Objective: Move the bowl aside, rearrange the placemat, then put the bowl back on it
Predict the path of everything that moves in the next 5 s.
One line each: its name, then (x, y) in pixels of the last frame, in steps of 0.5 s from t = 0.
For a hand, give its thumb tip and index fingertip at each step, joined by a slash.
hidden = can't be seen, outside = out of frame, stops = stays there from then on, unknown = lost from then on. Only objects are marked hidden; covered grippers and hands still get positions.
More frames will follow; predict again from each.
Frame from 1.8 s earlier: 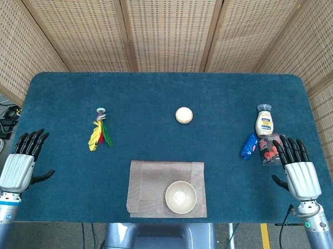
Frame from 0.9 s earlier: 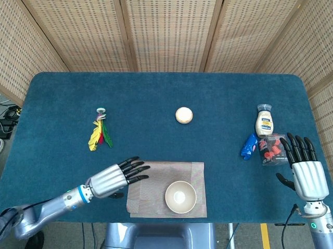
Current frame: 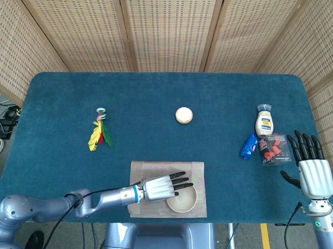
cream bowl: (182, 197) (150, 159) (107, 128) (70, 137) (62, 144) stops
left robot hand: (172, 196)/(178, 194) (138, 165)/(142, 162) (95, 142)/(98, 138) (63, 152)/(64, 148) (62, 161)/(63, 138) (86, 179)/(96, 151) (113, 199)/(124, 186) (127, 210)/(131, 208) (130, 209)/(134, 208) (133, 209)/(136, 209) (138, 201)/(140, 200)
right robot hand: (281, 171)/(288, 135) (276, 173)/(280, 138) (271, 176)/(273, 140) (269, 177)/(271, 141) (270, 176)/(272, 141) (271, 175)/(275, 140) (273, 174)/(277, 139) (274, 174)/(278, 138) (275, 174)/(280, 138) stops

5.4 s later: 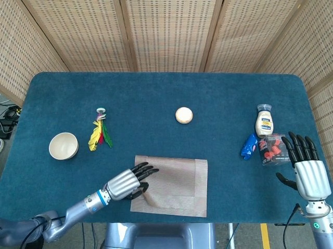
taupe woven placemat: (170, 186) (163, 175) (154, 143) (143, 137) (141, 139) (141, 139) (141, 139) (141, 139) (141, 139) (139, 138) (138, 138)
left robot hand: (142, 192)/(144, 191) (134, 132)/(135, 128) (103, 113)/(104, 109) (82, 123)/(79, 107) (63, 140)/(53, 103) (48, 157)/(35, 119) (40, 163)/(27, 125) (39, 162)/(26, 123) (40, 161)/(27, 123) stops
right robot hand: (276, 173)/(283, 137) (275, 173)/(280, 137) (274, 173)/(279, 137) (272, 174)/(274, 139) (256, 172)/(250, 139) (222, 163)/(205, 134) (202, 154)/(182, 130) (199, 150)/(180, 131) (194, 149)/(177, 134) (190, 147)/(174, 131) (188, 146)/(175, 133)

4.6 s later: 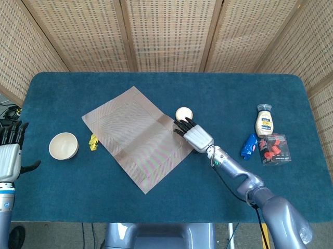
taupe woven placemat: (139, 138) (138, 137) (137, 137) (137, 137) (140, 139) (163, 151) (187, 158) (191, 157) stops
small round tin: (184, 115) (184, 115) (184, 115) (184, 115) (184, 115) (186, 116) (193, 119) stops
left robot hand: (40, 161)/(28, 123) (41, 162)/(29, 123) (41, 162)/(30, 123) (42, 162)/(31, 124) (43, 163)/(33, 124) (46, 164)/(36, 125) (46, 165)/(37, 126) (47, 166)/(38, 127) (54, 167)/(49, 128) (81, 166)/(86, 135) (114, 165)/(129, 145)
right robot hand: (189, 146)/(174, 131) (188, 145)/(175, 134) (186, 145)/(178, 137) (186, 146)/(185, 143) (190, 148)/(188, 145) (216, 158)/(214, 155) (235, 150)/(233, 146) (236, 143)/(223, 130) (254, 153)/(238, 127) (273, 167)/(270, 132) (279, 172)/(287, 135)

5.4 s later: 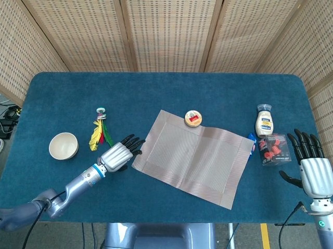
taupe woven placemat: (193, 159) (193, 159) (194, 159) (190, 162) (181, 168) (169, 177) (163, 180) stops
left robot hand: (127, 167)/(142, 153) (134, 168)/(149, 156) (141, 164)/(152, 156) (146, 163)/(151, 159) (139, 173)/(144, 170) (130, 187)/(134, 184) (121, 198)/(135, 185) (104, 190)/(125, 160) (75, 167)/(83, 135) (55, 162)/(59, 139) (56, 161)/(58, 150)
right robot hand: (279, 171)/(288, 134) (279, 171)/(288, 133) (279, 171)/(288, 134) (279, 172)/(289, 134) (278, 173)/(288, 135) (277, 174)/(286, 136) (275, 175)/(284, 137) (273, 176)/(281, 139) (271, 177)/(278, 140) stops

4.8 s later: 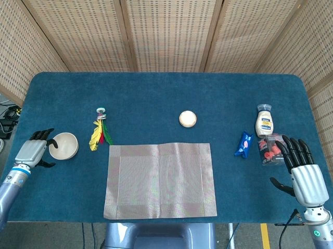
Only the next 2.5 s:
cream bowl: (63, 146) (64, 144) (82, 146) (130, 152) (162, 175) (162, 178)
left robot hand: (55, 164)/(57, 147) (58, 159)/(59, 153) (74, 160)/(76, 156) (118, 164)/(120, 161) (148, 182)/(151, 180) (146, 185)/(165, 169)
right robot hand: (270, 178)/(276, 141) (271, 178)/(276, 141) (272, 177)/(279, 140) (277, 175)/(286, 137) (281, 172)/(291, 134) (283, 171)/(293, 133)

